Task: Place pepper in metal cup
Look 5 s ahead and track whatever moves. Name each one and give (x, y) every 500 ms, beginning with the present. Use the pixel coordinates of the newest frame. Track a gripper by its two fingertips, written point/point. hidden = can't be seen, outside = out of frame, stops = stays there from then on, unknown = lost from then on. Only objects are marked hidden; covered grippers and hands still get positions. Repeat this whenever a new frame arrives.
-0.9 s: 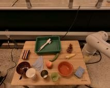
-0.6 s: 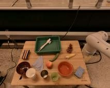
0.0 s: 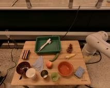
robot's right gripper: (84, 62)/(81, 52) (84, 62)/(81, 52) (84, 62)/(81, 52) (84, 62)/(81, 52) (80, 61)/(77, 51) (69, 59)/(65, 51) (65, 58)/(59, 51) (61, 59)/(55, 53) (59, 61)/(52, 55) (58, 61)/(51, 56) (57, 61)/(51, 56)

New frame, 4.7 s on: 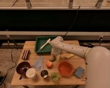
green pepper: (55, 58) (55, 58) (55, 58) (55, 59) (56, 61) (53, 66) (51, 68) (49, 70) (42, 74) (40, 76) (41, 76)
robot's right gripper: (57, 61)/(51, 56) (57, 61)/(51, 56) (56, 60)/(54, 58) (56, 58)/(55, 58) (56, 62)/(56, 61) (55, 66)/(54, 65) (55, 66)/(54, 65) (51, 69)/(50, 68) (43, 74)/(42, 73) (45, 76)/(39, 73) (49, 78)/(37, 72)

